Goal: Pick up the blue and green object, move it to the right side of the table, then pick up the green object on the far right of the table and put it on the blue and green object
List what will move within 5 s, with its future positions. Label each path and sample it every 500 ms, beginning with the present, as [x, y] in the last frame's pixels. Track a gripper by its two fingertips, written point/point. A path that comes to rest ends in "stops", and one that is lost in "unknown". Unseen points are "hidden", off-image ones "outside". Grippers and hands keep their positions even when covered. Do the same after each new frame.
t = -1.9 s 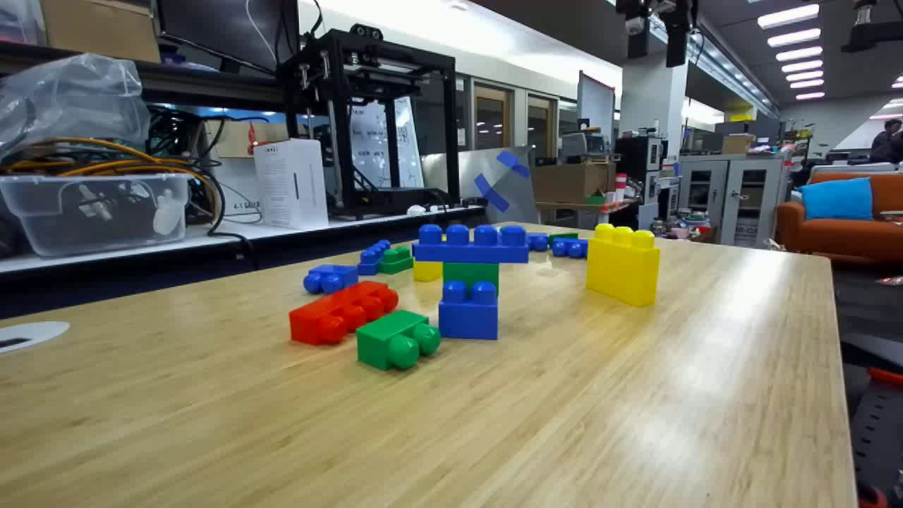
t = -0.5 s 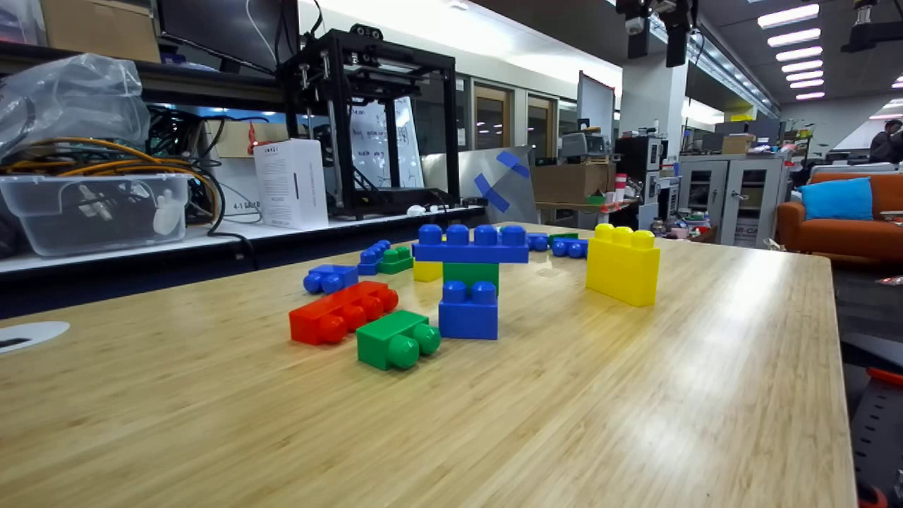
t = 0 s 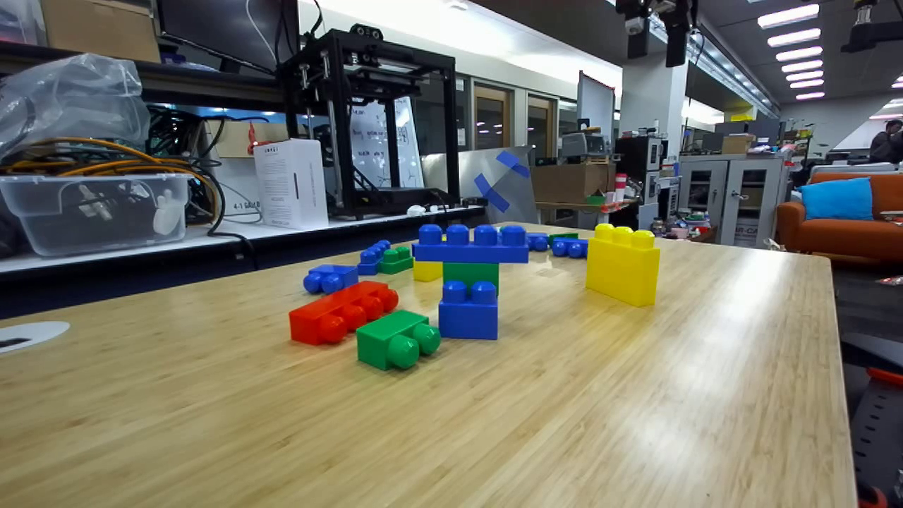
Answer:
gripper: [674, 65]/[641, 58] [656, 82]/[625, 75] [613, 106]/[585, 97] [562, 132]/[546, 127] [509, 163]/[503, 162] [490, 191]/[488, 192] [496, 200]/[496, 200] [493, 210]/[495, 209] [494, 225]/[500, 224] [492, 227]/[500, 227] [482, 227]/[488, 229]

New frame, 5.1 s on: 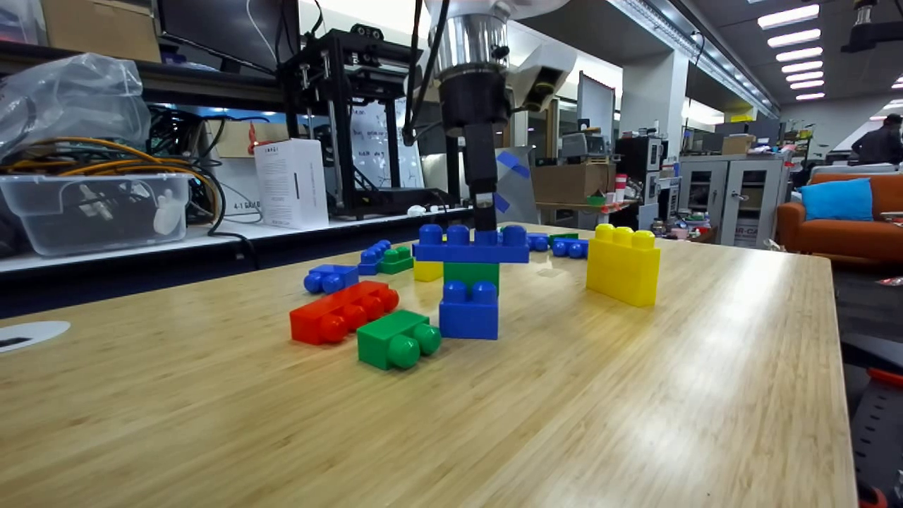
blue and green block structure: [470, 275] [470, 275] [470, 275] [470, 275] [470, 275] [473, 275] [478, 268] [492, 259] [509, 251] [519, 247] [526, 245]
gripper: [481, 228]/[486, 231] [478, 230]/[482, 234] [479, 232]/[484, 236] [481, 234]/[487, 239] [486, 248]/[496, 255] [478, 268]/[483, 274] [478, 267]/[482, 272] [502, 248]/[504, 252] [515, 242]/[516, 248] [529, 239]/[529, 245] [537, 238]/[534, 242]

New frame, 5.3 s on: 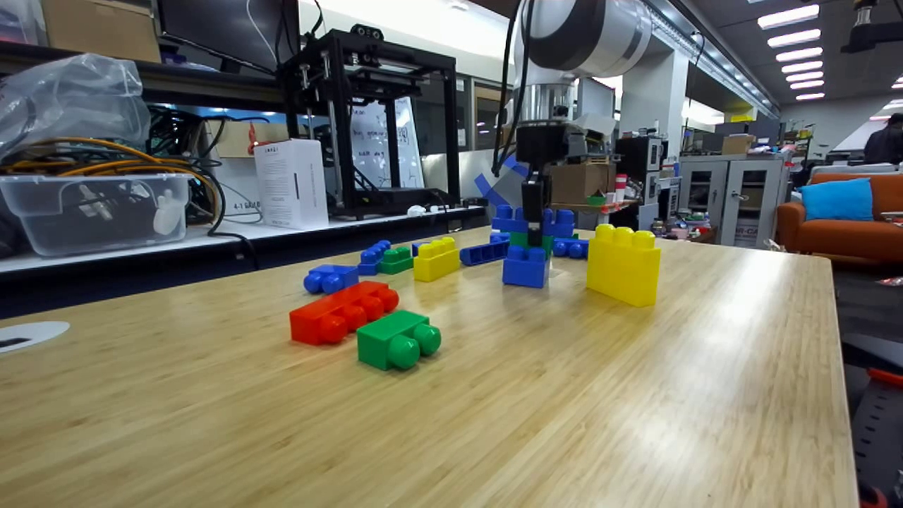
gripper: [538, 240]/[535, 244] [538, 240]/[534, 244] [532, 226]/[526, 236] [521, 191]/[514, 199] [516, 175]/[507, 181] [515, 172]/[506, 177] [515, 172]/[506, 177] [515, 172]/[506, 177] [504, 165]/[494, 171] [453, 172]/[436, 179] [431, 193]/[412, 201]

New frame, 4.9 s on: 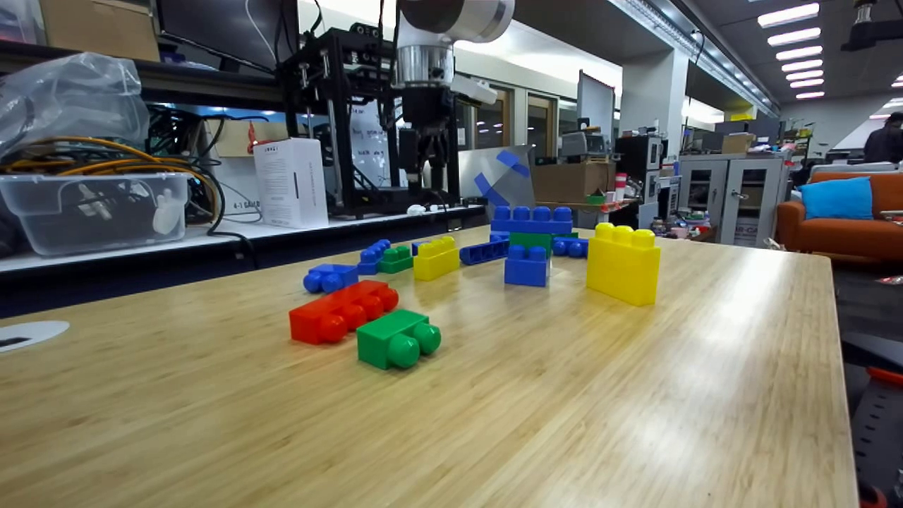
gripper: [436, 189]/[418, 197] [422, 208]/[402, 216] [416, 229]/[393, 237] [413, 235]/[387, 243] [413, 244]/[387, 251] [414, 245]/[386, 252] [416, 248]/[387, 255] [414, 249]/[385, 256] [415, 257]/[386, 266] stops

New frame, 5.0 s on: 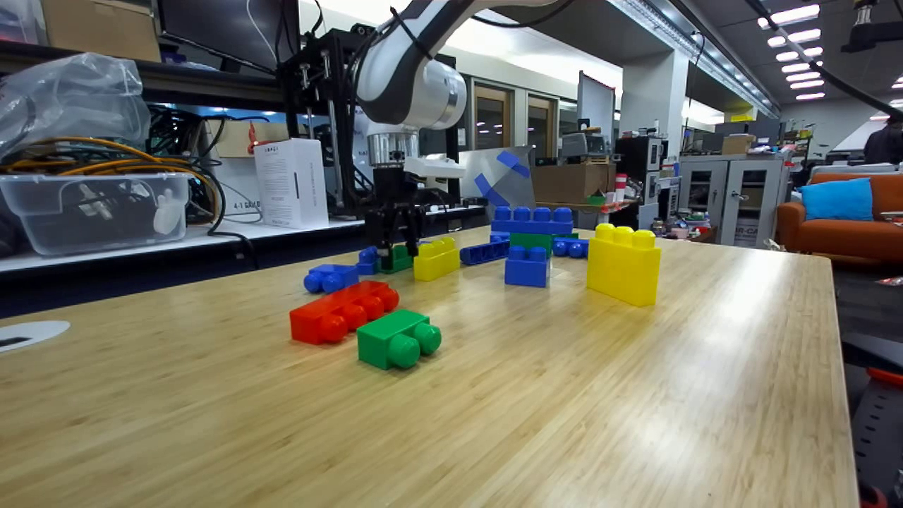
green two-stud block: [397, 258] [406, 223] [416, 189] [454, 184] [498, 194] [515, 199] [515, 201] [519, 206] [520, 216] [522, 226] [522, 229]
gripper: [410, 262]/[390, 269] [405, 215]/[382, 220] [431, 187]/[403, 191] [472, 185]/[439, 190] [519, 199]/[481, 206] [536, 205]/[494, 209] [535, 207]/[491, 210] [540, 213]/[497, 215] [547, 229]/[504, 230] [543, 238]/[501, 238] [542, 238]/[501, 236]

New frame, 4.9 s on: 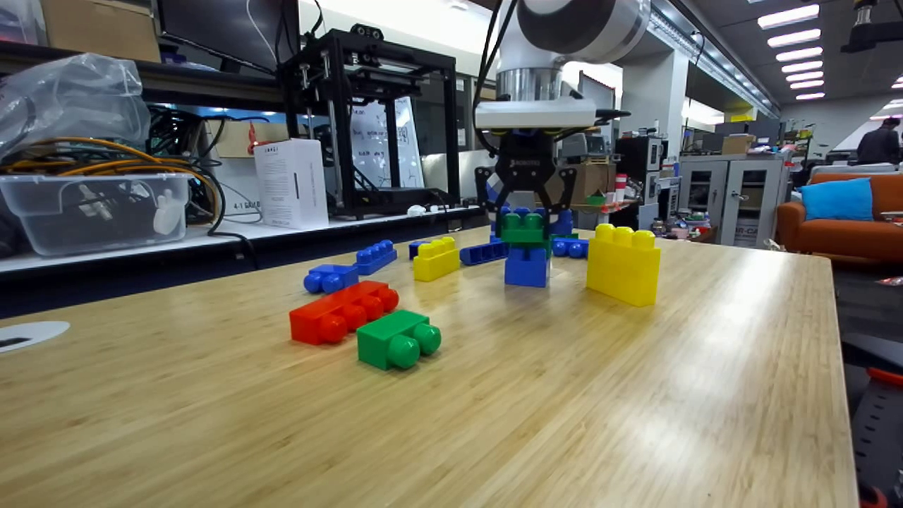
green two-stud block: [522, 229] [525, 230] [528, 234] [529, 239] stops
gripper: [542, 238]/[500, 236] [545, 240]/[503, 237] [548, 243]/[507, 241] [549, 250]/[508, 247] [550, 254]/[508, 251] [550, 254]/[508, 252] [550, 255]/[508, 253] [558, 252]/[501, 249] [550, 239]/[493, 235] [536, 204]/[482, 199] [524, 209]/[497, 206]

